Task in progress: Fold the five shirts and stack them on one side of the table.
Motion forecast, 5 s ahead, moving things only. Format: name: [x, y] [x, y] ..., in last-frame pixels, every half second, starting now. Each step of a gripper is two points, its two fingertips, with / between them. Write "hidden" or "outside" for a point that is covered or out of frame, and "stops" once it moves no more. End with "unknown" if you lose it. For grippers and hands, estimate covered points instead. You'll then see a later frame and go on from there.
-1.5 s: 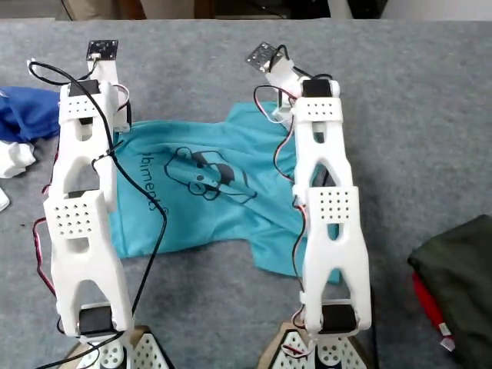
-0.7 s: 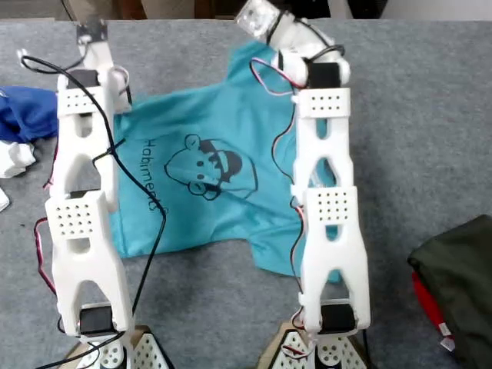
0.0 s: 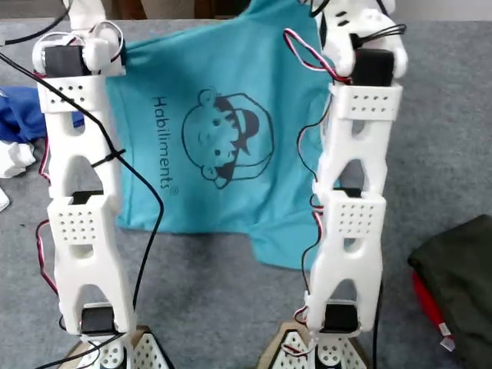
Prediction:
teal printed T-shirt: [232, 129] [232, 150] [232, 170] [233, 179] [234, 179] stops
left gripper: [111, 63]/[116, 63] [114, 83]/[125, 83] [117, 103]/[135, 102] [120, 120]/[138, 119] [124, 136]/[138, 135] [127, 152]/[138, 150] [127, 153]/[136, 151] [127, 154]/[134, 153] stops
right gripper: [328, 51]/[333, 48] [333, 78]/[343, 70] [339, 105]/[353, 93] [321, 121]/[337, 108] [288, 131]/[305, 118] [255, 141]/[273, 128] [253, 140]/[266, 130] [250, 140]/[260, 133] [248, 139]/[254, 135] [252, 122]/[261, 116] [255, 129]/[270, 117]

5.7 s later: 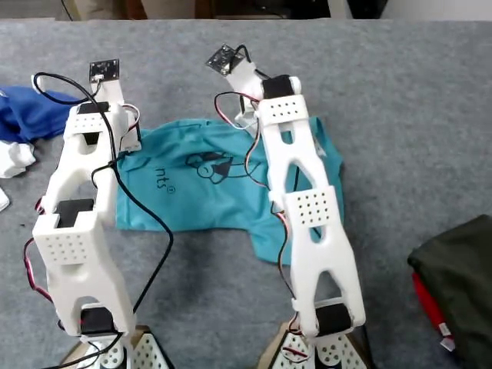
teal printed T-shirt: [236, 182] [237, 180] [241, 175] [241, 175] [246, 191] [244, 192] [243, 193] stops
left gripper: [128, 155]/[132, 154] [128, 155]/[132, 154] [127, 148]/[131, 148] [135, 135]/[139, 135] [141, 175]/[145, 175] [138, 201]/[142, 201] [138, 216]/[142, 216] [136, 221]/[145, 220] [136, 221]/[156, 215] [127, 199]/[149, 197] [136, 169]/[144, 166]
right gripper: [256, 139]/[261, 135] [257, 124]/[261, 120] [272, 102]/[277, 98] [315, 92]/[320, 88] [327, 158]/[331, 154] [324, 235]/[328, 231] [331, 254]/[335, 250] [335, 261]/[342, 255] [335, 263]/[349, 249] [344, 223]/[360, 210] [322, 179]/[329, 173]

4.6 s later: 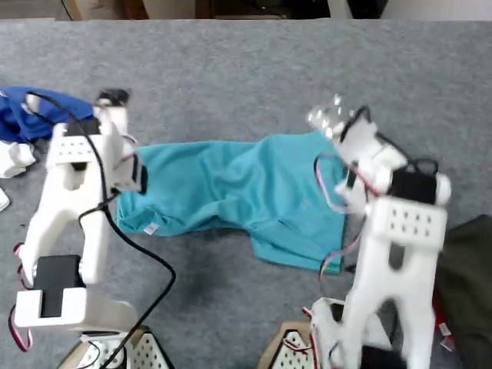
teal printed T-shirt: [241, 195] [241, 195] [244, 188] [243, 185] [242, 185] [240, 185] [239, 185] [240, 186] [238, 181] [236, 178] [234, 175]
left gripper: [125, 194]/[146, 192] [139, 162]/[144, 160] [133, 150]/[137, 147] [131, 160]/[136, 158] [133, 185]/[138, 183] [135, 210]/[140, 209] [121, 224]/[126, 222] [131, 194]/[135, 192] [131, 158]/[135, 157] [123, 141]/[128, 140] [114, 133]/[120, 131]
right gripper: [347, 213]/[362, 200] [316, 170]/[321, 167] [321, 169]/[326, 166] [310, 184]/[315, 181] [288, 210]/[292, 206] [265, 236]/[270, 232] [264, 255]/[268, 252] [289, 199]/[294, 196] [315, 185]/[320, 182] [318, 181]/[323, 178] [312, 191]/[316, 186]

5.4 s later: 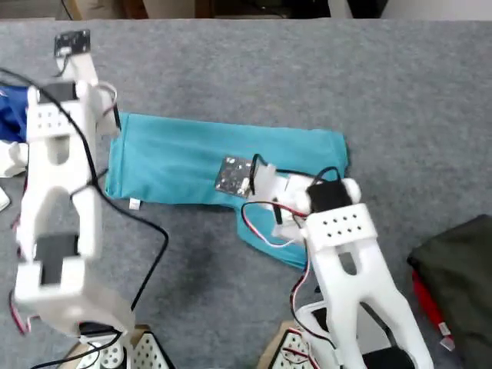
teal printed T-shirt: [233, 175] [233, 175] [233, 175] [233, 175] [233, 175] [232, 171] [229, 162] stops
left gripper: [108, 138]/[118, 137] [122, 190]/[131, 186] [115, 186]/[123, 182] [113, 184]/[121, 179] [113, 184]/[121, 179] [113, 184]/[121, 179] [113, 184]/[121, 179] [113, 184]/[121, 179] [113, 184]/[121, 179] [110, 175]/[121, 165] [108, 165]/[125, 158]
right gripper: [291, 246]/[295, 239] [278, 270]/[284, 253] [276, 273]/[283, 254] [270, 264]/[276, 250] [270, 256]/[272, 250] [283, 227]/[285, 223] [285, 177]/[287, 173] [282, 157]/[284, 151] [268, 164]/[271, 154] [279, 158]/[283, 149] [312, 170]/[316, 164]

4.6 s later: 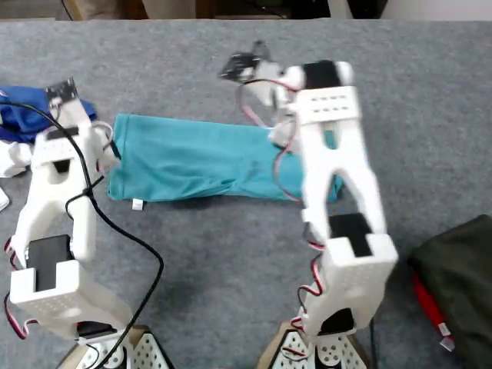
teal printed T-shirt: [227, 161] [226, 161] [224, 161] [223, 161] [223, 161] [232, 162] [252, 162] [268, 161] [277, 161] stops
left gripper: [108, 172]/[121, 161] [108, 163]/[126, 157] [112, 165]/[132, 160] [117, 164]/[122, 161] [115, 161]/[120, 158] [160, 150]/[165, 149] [222, 155]/[228, 156] [270, 156]/[275, 157] [300, 164]/[305, 166] [313, 175]/[319, 177] [316, 175]/[332, 175]
right gripper: [284, 155]/[289, 148] [318, 173]/[323, 168] [315, 179]/[320, 175] [314, 179]/[318, 175] [371, 184]/[375, 181] [380, 175]/[385, 175] [395, 178]/[400, 179] stops

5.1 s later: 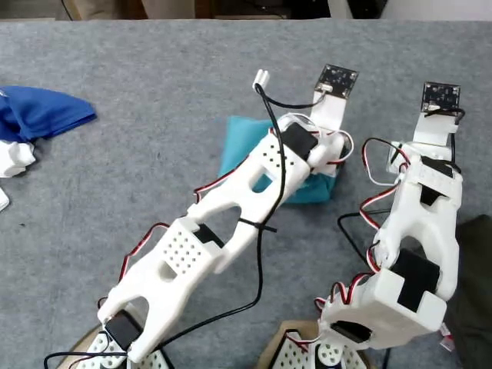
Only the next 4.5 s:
left gripper: [316, 175]/[335, 174] [255, 128]/[273, 128] [206, 119]/[221, 117] [176, 124]/[186, 121] [159, 129]/[165, 125] stops
right gripper: [397, 178]/[402, 179] [397, 178]/[402, 179] [331, 147]/[338, 143] [323, 136]/[333, 130] [316, 123]/[329, 114] [308, 127]/[322, 116] [310, 147]/[320, 139] [324, 148]/[329, 145] [312, 168]/[317, 164] [301, 184]/[307, 179]

